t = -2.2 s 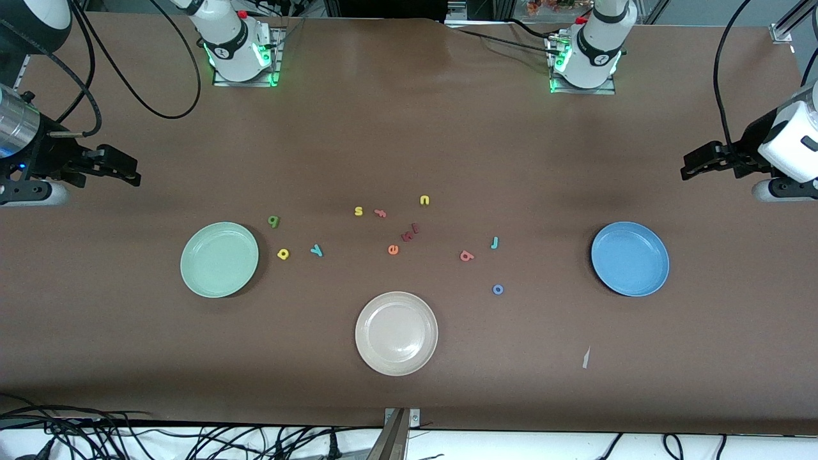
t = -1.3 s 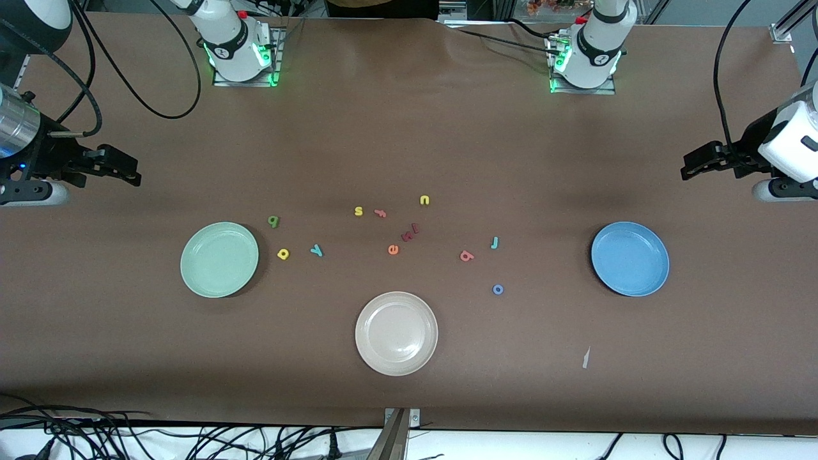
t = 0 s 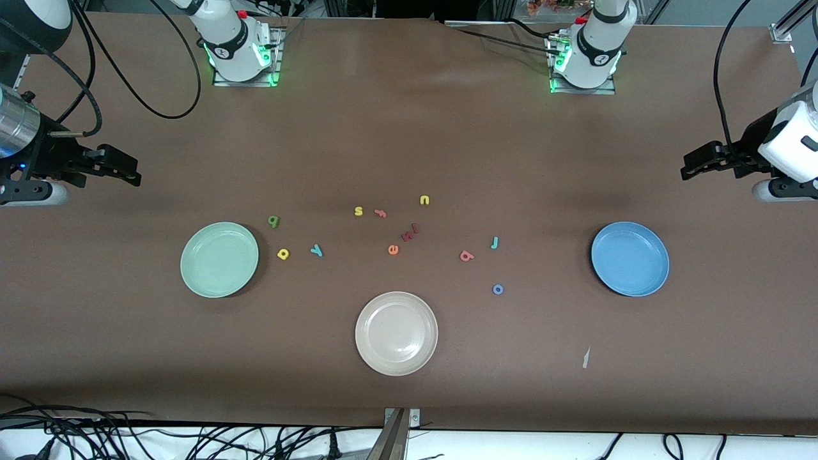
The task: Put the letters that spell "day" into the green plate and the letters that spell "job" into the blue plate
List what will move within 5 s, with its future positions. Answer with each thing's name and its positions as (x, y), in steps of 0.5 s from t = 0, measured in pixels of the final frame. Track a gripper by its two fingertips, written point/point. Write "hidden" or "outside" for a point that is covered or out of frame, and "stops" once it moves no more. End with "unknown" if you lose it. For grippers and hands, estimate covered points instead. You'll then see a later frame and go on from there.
robot's left gripper: (683, 174)/(734, 171) (683, 174)/(734, 171) (683, 174)/(734, 171) (683, 174)/(734, 171) (683, 174)/(734, 171) (683, 174)/(734, 171) (683, 174)/(734, 171) (690, 200)/(731, 194) (581, 246)/(619, 247) (500, 246)/(534, 252) (484, 239)/(515, 246)
robot's right gripper: (87, 183)/(137, 181) (87, 183)/(137, 181) (88, 183)/(138, 181) (88, 183)/(138, 181) (88, 182)/(138, 181) (88, 182)/(138, 180) (87, 182)/(137, 180) (92, 182)/(142, 180) (119, 193)/(168, 189) (176, 233)/(220, 226) (228, 246)/(266, 237)

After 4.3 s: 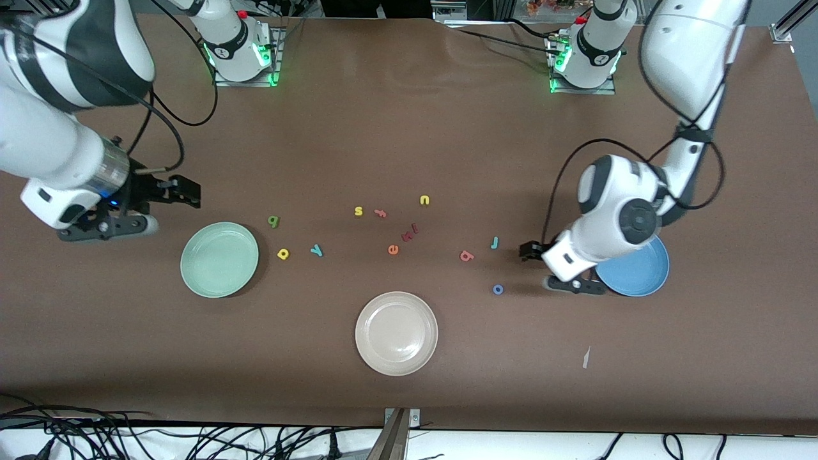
yellow letter a: (282, 254) (282, 254) (282, 254) (282, 254) hidden hidden hidden hidden hidden hidden (212, 262)
teal letter j: (495, 243) hidden hidden hidden hidden hidden hidden hidden hidden hidden (622, 268)
robot's left gripper: (526, 255)/(561, 259) (484, 240)/(516, 247) (485, 240)/(511, 245) (487, 240)/(497, 242) (493, 239)/(498, 239) (550, 249)/(557, 250) (622, 255)/(629, 256) (607, 253)/(638, 259) (550, 279)/(584, 270) (512, 307)/(537, 285) (492, 309)/(509, 286)
robot's right gripper: (151, 210)/(197, 204) (219, 247)/(259, 239) (242, 252)/(277, 244) (261, 259)/(295, 250) (273, 261)/(304, 253) (276, 258)/(303, 250) (278, 256)/(298, 250) (281, 255)/(295, 252) (279, 256)/(290, 253) (218, 255)/(230, 252) (207, 250)/(232, 244)

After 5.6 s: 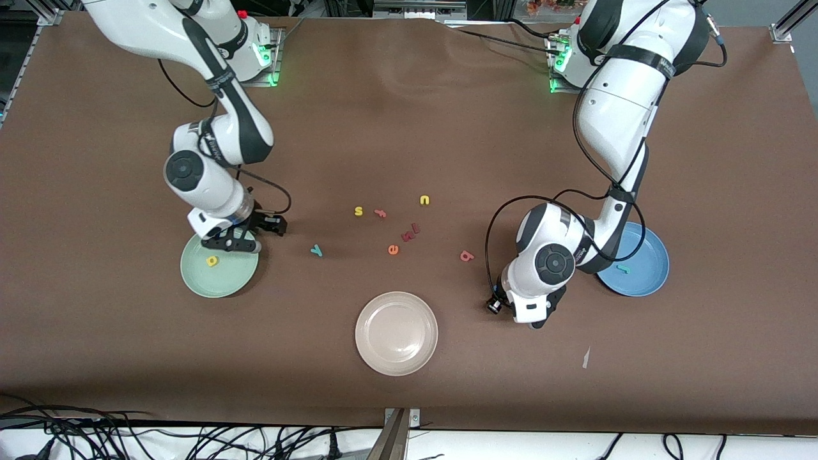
green letter d: hidden (274, 221) (274, 221) (266, 224) (250, 229) (235, 234) hidden (216, 248) stops
robot's left gripper: (491, 300)/(505, 281) (488, 292)/(502, 275) (493, 286)/(499, 279) (501, 283)/(507, 276) (565, 266)/(574, 261) (613, 259)/(623, 256) (610, 250)/(630, 244) (560, 255)/(593, 242) (487, 263)/(515, 243) (464, 270)/(486, 245) (453, 270)/(471, 247)
robot's right gripper: (256, 231)/(279, 233) (261, 218)/(283, 222) (263, 217)/(281, 220) (267, 217)/(277, 219) (265, 218)/(274, 220) (228, 230)/(238, 230) (217, 241)/(240, 240) (275, 253)/(298, 249) (303, 255)/(325, 251) (312, 255)/(333, 251) (319, 254)/(330, 252)

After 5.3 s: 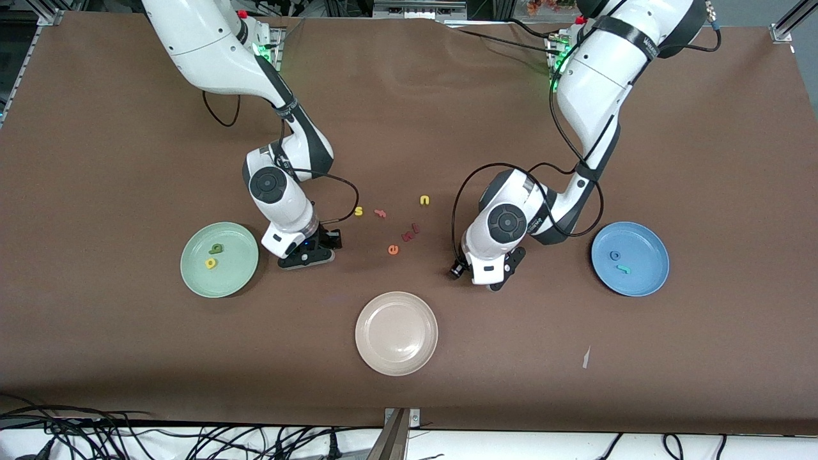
robot's left gripper: (455, 267)/(471, 246) (458, 262)/(468, 249) (463, 259)/(469, 251) (535, 260)/(544, 255) (608, 261)/(619, 260) (635, 255)/(663, 261) (666, 246)/(708, 249) (714, 220)/(757, 217) (694, 182)/(746, 183) (672, 152)/(727, 155) (678, 155)/(730, 154)
robot's right gripper: (320, 253)/(328, 252) (286, 257)/(293, 255) (216, 256)/(225, 254) (194, 248)/(227, 242) (150, 223)/(193, 219) (123, 198)/(169, 194) (112, 189)/(160, 184) stops

